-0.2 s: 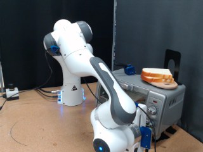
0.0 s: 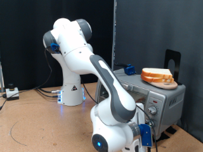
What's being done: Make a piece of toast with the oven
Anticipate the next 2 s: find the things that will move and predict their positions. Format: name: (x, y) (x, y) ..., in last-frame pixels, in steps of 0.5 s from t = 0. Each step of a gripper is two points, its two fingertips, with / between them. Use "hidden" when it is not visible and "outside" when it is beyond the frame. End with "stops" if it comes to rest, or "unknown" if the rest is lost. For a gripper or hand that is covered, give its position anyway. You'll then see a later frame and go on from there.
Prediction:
gripper: (147, 126)/(147, 124) (147, 126)/(147, 124) (147, 126)/(147, 124) (146, 129)/(145, 121) (144, 134)/(141, 115)

